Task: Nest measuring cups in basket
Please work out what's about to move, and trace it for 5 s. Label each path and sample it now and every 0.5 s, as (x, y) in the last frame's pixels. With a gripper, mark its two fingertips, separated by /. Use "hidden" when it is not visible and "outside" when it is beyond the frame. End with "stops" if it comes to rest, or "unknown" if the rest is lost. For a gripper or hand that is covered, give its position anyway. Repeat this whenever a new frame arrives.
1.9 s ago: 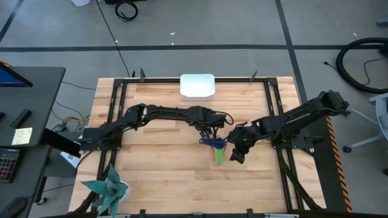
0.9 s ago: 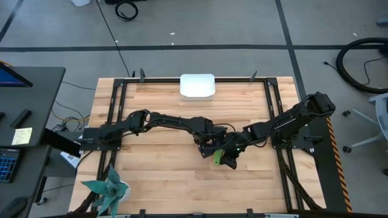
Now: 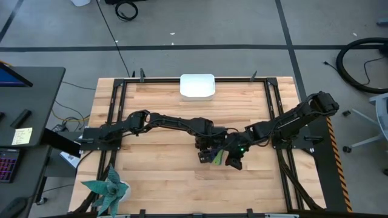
robot's left gripper: (202, 151)/(204, 158) (206, 151)/(206, 159) (211, 153)/(209, 160) (211, 158)/(209, 165) (210, 161)/(207, 167) (209, 150)/(208, 157) (210, 160)/(210, 160) (212, 162)/(212, 162) (210, 162)/(210, 162) (199, 158)/(199, 158) (199, 157)/(199, 157)
robot's right gripper: (225, 166)/(225, 164) (223, 163)/(223, 161) (224, 162)/(223, 160) (223, 162)/(223, 160) (224, 164)/(224, 162) (226, 158)/(226, 156) (224, 159)/(224, 159) (222, 160)/(222, 160) (223, 162)/(223, 162) (234, 174)/(234, 174) (245, 180)/(242, 177)

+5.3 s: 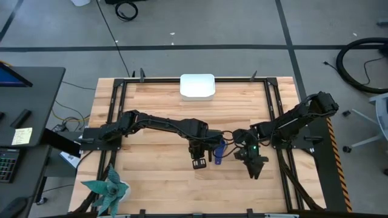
robot's left gripper: (198, 159)/(198, 159) (198, 159)/(198, 159) (201, 147)/(201, 147) (206, 159)/(206, 159) (202, 155)/(204, 159) (203, 160)/(206, 163) (200, 154)/(203, 157) (187, 146)/(190, 149) (178, 146)/(181, 149) stops
robot's right gripper: (256, 180)/(251, 179) (245, 171)/(242, 170) (253, 159)/(246, 158) (263, 155)/(254, 154) (265, 155)/(256, 155) (264, 155)/(255, 154) (256, 151)/(249, 150) (242, 141)/(237, 140) (236, 146)/(235, 145) (231, 155)/(234, 155) (223, 161)/(227, 162)

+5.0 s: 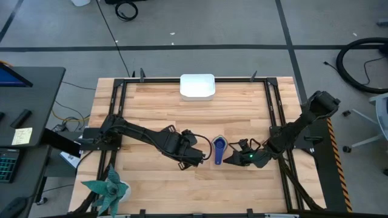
blue measuring cup: (219, 150) (219, 149) (219, 149) (218, 148) (218, 147) (218, 145) (218, 144) (216, 145) (214, 146) (211, 146) (207, 130)
green measuring cup: (219, 150) (219, 149) (219, 149) (218, 148) (218, 147) (218, 145) (218, 144) (216, 145) (213, 146) (210, 145) (206, 130)
gray measuring cup: (219, 148) (219, 148) (219, 147) (219, 146) (219, 145) (220, 143) (220, 142) (218, 143) (215, 143) (211, 143) (208, 128)
robot's right gripper: (223, 161)/(227, 162) (219, 160)/(222, 161) (218, 156)/(221, 157) (216, 153)/(219, 154) (215, 152)/(218, 153) (214, 150)/(217, 150) (214, 149)/(216, 149) (214, 151)/(215, 151) (211, 153)/(212, 152) (209, 153)/(210, 153) (207, 148)/(207, 147)

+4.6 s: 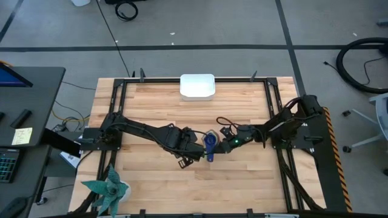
blue measuring cup: (210, 146) (207, 126) (203, 106) (199, 86) (194, 89) (190, 92) (186, 94) (186, 95) (186, 93) (185, 88) (184, 90)
green measuring cup: (209, 145) (206, 126) (202, 106) (198, 87) (194, 89) (189, 92) (184, 94) (184, 95) (184, 93) (183, 89) (183, 90)
gray measuring cup: (210, 143) (207, 124) (204, 105) (201, 85) (196, 88) (191, 91) (186, 93) (186, 93) (186, 92) (185, 88) (184, 89)
robot's left gripper: (178, 144)/(180, 148) (178, 138)/(180, 143) (178, 137)/(181, 141) (178, 136)/(181, 140) (178, 135)/(181, 140) (178, 135)/(181, 140) (178, 133)/(181, 137) (172, 120)/(176, 123) (162, 113)/(165, 116) (155, 111)/(156, 111) (172, 110)/(172, 110)
robot's right gripper: (209, 153)/(210, 152) (205, 145)/(205, 145) (198, 117)/(198, 117) (197, 92)/(197, 93) (187, 91)/(187, 92) (184, 88)/(184, 90) (184, 98)/(185, 100) (186, 101)/(186, 102) (187, 98)/(186, 99) (184, 91)/(184, 93) (183, 92)/(182, 94)

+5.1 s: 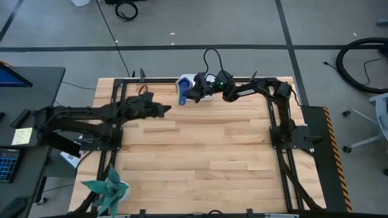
robot's left gripper: (172, 107)/(172, 107) (173, 100)/(173, 100) (174, 98)/(174, 98) (174, 97)/(175, 98) (179, 100)/(181, 100) (180, 103)/(181, 103) (176, 108)/(177, 108) (177, 102)/(177, 103) (178, 101)/(178, 101) (179, 100)/(180, 100) (182, 102)/(183, 102)

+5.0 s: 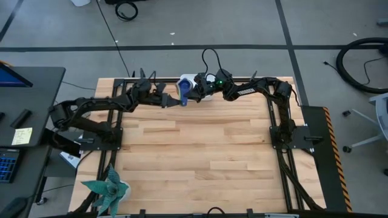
blue measuring cup: (184, 91) (185, 91) (187, 84) (188, 84) (189, 83) (189, 82) (191, 81) (192, 81) (193, 83) (194, 85) (194, 86)
green measuring cup: (183, 91) (184, 91) (185, 85) (186, 84) (187, 84) (187, 83) (189, 81) (191, 82) hidden hidden hidden
gray measuring cup: (184, 90) (185, 90) (187, 84) (187, 83) (188, 83) (189, 82) (190, 81) (192, 82) (193, 83) (193, 85) (193, 87)
robot's left gripper: (182, 102)/(183, 102) (192, 103)/(193, 103) (191, 101)/(192, 101) (191, 97)/(192, 97) (189, 94)/(189, 93) (189, 90)/(190, 90) (194, 91)/(194, 90) (195, 91)/(195, 90) (197, 94)/(198, 93) (197, 93)/(198, 91) (198, 98)/(199, 96)
robot's right gripper: (184, 95)/(183, 97) (184, 94)/(183, 96) (186, 90)/(186, 91) (187, 88)/(187, 89) (188, 90)/(188, 92) (188, 87)/(188, 89) (188, 87)/(188, 89) (190, 85)/(191, 88) (191, 90)/(192, 92) stops

